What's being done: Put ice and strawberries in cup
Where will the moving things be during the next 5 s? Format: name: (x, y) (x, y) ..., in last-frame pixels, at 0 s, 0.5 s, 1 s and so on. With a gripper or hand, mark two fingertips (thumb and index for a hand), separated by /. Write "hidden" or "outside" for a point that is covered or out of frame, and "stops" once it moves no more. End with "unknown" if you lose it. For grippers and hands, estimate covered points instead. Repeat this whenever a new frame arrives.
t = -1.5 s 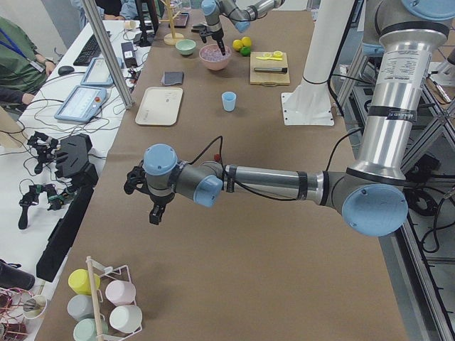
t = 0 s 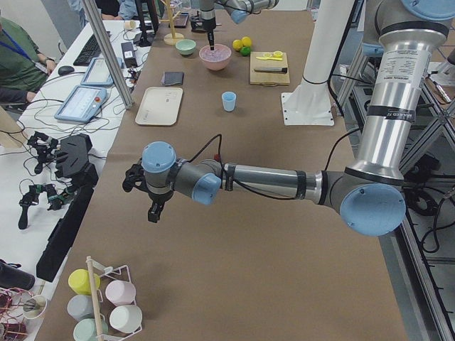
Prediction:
clear ice cube: (212, 50) (218, 62) (223, 75) (228, 85) (229, 88) (230, 90) hidden hidden hidden hidden hidden
robot's left gripper: (157, 218)/(167, 196) (157, 218)/(166, 196) (157, 220)/(167, 198) (158, 221)/(168, 199) (158, 222)/(168, 200) (159, 223)/(168, 201) (158, 221)/(167, 199) (156, 196)/(168, 177) (165, 173)/(176, 156) (177, 162)/(187, 146) (191, 157)/(200, 144)
robot's right gripper: (213, 53)/(212, 51) (216, 67)/(216, 65) (223, 80)/(223, 78) (228, 86)/(228, 85) (229, 91)/(230, 90) (230, 94)/(230, 92) (229, 92)/(230, 86) (217, 76)/(220, 72) (208, 59)/(211, 55) (204, 49)/(206, 45) (204, 48)/(206, 44)

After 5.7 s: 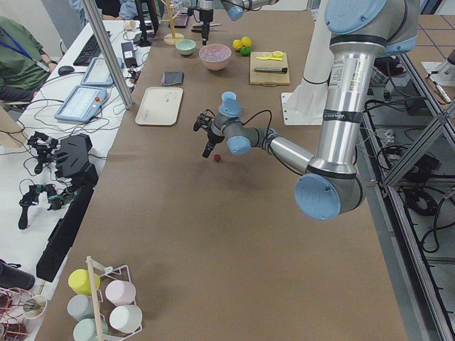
red strawberry: (218, 158) (218, 158) (218, 158) (218, 158) (217, 149) (215, 131) (212, 112) (218, 103) (226, 96) hidden hidden
human hand on the right: (50, 67)/(53, 72) (50, 67)/(53, 72) (50, 67)/(53, 72) (50, 67)/(53, 72) (50, 67)/(53, 72) (50, 66)/(53, 71) (50, 66)/(53, 71) (50, 66)/(53, 71) (50, 66)/(53, 71) (49, 64)/(53, 70) (44, 54)/(49, 59)
robot's left gripper: (206, 158)/(214, 145) (210, 162)/(217, 149) (213, 164)/(220, 151) (215, 161)/(219, 155) (214, 158)/(216, 154) (209, 139)/(212, 134) (209, 113)/(211, 108) (225, 98)/(227, 93) (230, 94)/(231, 89) (229, 97)/(230, 92) (229, 98)/(231, 91)

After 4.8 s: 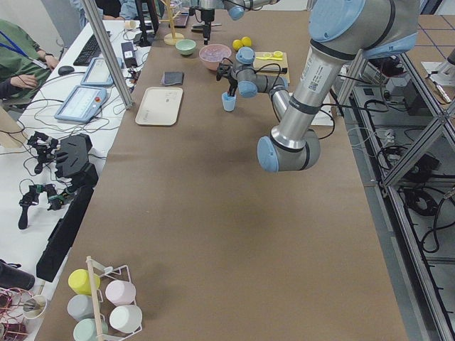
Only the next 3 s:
human hand on the left: (33, 77)/(37, 82) (35, 82)/(39, 86) (36, 84)/(40, 87) (36, 77)/(40, 81) (36, 71)/(40, 75) (34, 63)/(38, 66) (30, 55)/(34, 57)
human hand on the right: (48, 63)/(53, 68) (40, 43)/(44, 47) (32, 30)/(36, 32) (27, 28)/(27, 26) (22, 26)/(19, 20) (22, 26)/(17, 19) (28, 31)/(23, 25)
robot's left gripper: (229, 98)/(230, 92) (228, 98)/(230, 85) (202, 103)/(208, 90) (172, 135)/(183, 122) (156, 179)/(167, 165) (156, 219)/(168, 200) (162, 245)/(173, 221)
robot's right gripper: (206, 48)/(208, 44) (206, 48)/(208, 43) (206, 48)/(208, 44) (207, 47)/(208, 42) (209, 34)/(207, 28) (213, 16)/(211, 10) (216, 11)/(215, 4)

